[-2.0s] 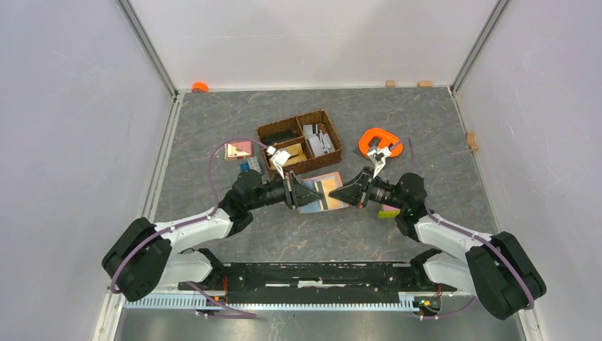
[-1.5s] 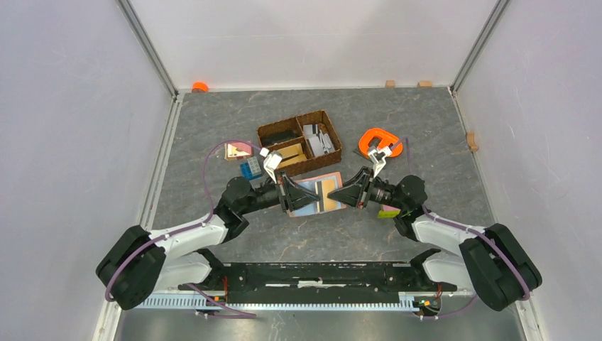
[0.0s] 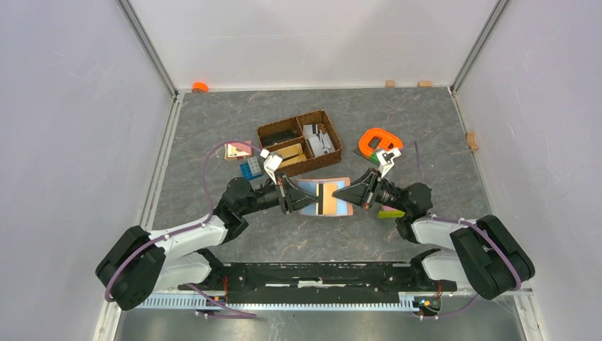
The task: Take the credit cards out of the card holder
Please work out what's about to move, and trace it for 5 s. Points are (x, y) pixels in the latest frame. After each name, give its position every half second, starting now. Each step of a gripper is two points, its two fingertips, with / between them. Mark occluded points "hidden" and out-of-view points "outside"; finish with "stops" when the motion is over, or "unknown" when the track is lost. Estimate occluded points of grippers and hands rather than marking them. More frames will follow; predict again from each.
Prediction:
tan card holder with blue sleeves: (325, 197) (325, 197) (330, 195) (335, 193) (339, 190) (348, 187) stops
gold card with black stripe: (326, 199) (326, 199) (321, 193) (316, 189) (307, 183) (296, 171) (292, 162) (291, 156) hidden hidden (287, 156)
robot's left gripper: (319, 197)/(319, 197) (324, 199)/(324, 199) (318, 193)/(318, 193) (313, 188)/(313, 188) (307, 185)/(307, 185) (291, 169)/(291, 169) (278, 158)/(278, 158) (279, 164)/(279, 164) (285, 158)/(285, 158) (281, 156)/(282, 151) (278, 152)/(279, 137)
robot's right gripper: (333, 192)/(333, 192) (333, 192)/(333, 192) (339, 188)/(339, 188) (343, 188)/(343, 188) (345, 186)/(345, 186) (356, 181)/(356, 181) stops

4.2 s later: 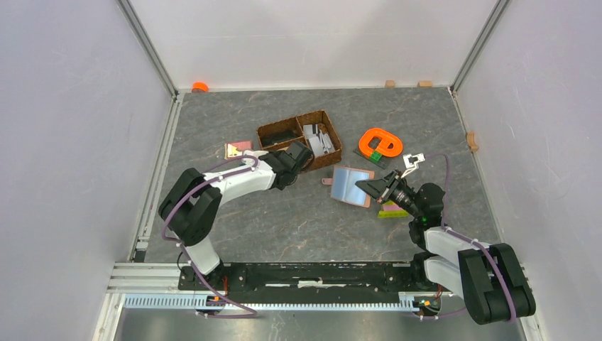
tan card holder with blue sleeves: (352, 187) (352, 187) (352, 187) (351, 185) (349, 186) (346, 190) (343, 189) (341, 189) (337, 192) stops
robot's left gripper: (284, 156)/(284, 153) (283, 153)/(283, 146) (278, 157)/(284, 141) (294, 175)/(308, 171) (308, 179)/(319, 180) (312, 184)/(322, 184) (321, 181)/(325, 182) (328, 182)/(328, 182) (325, 185)/(325, 185) (328, 192)/(328, 192) (327, 185)/(327, 185)
robot's right gripper: (358, 181)/(358, 181) (357, 182)/(357, 182) (357, 182)/(357, 182) (357, 180)/(357, 180) (356, 182)/(356, 182) (355, 184)/(355, 184) (352, 187)/(352, 187) (352, 185)/(352, 185) (343, 187)/(343, 187) (332, 195)/(332, 195) (336, 186)/(336, 186)

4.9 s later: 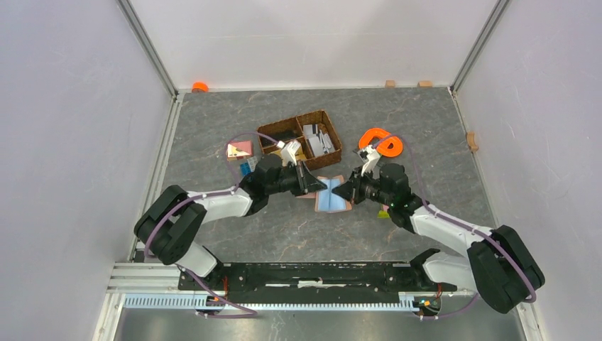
robot's left gripper: (326, 187)/(326, 187) (325, 202)/(331, 201) (307, 180)/(322, 180) (292, 178)/(308, 178) (292, 179)/(308, 179) (290, 178)/(306, 178) (270, 173)/(292, 175) (263, 168)/(286, 171) (257, 167)/(282, 170) (257, 165)/(281, 168) (261, 168)/(285, 174)
robot's right gripper: (335, 188)/(335, 188) (343, 192)/(345, 192) (332, 196)/(341, 190) (317, 203)/(330, 193) (314, 204)/(323, 197) (331, 196)/(331, 196) (337, 189)/(341, 186) (369, 174)/(397, 167) (397, 181)/(424, 178) (409, 165)/(437, 167) (410, 164)/(439, 168)

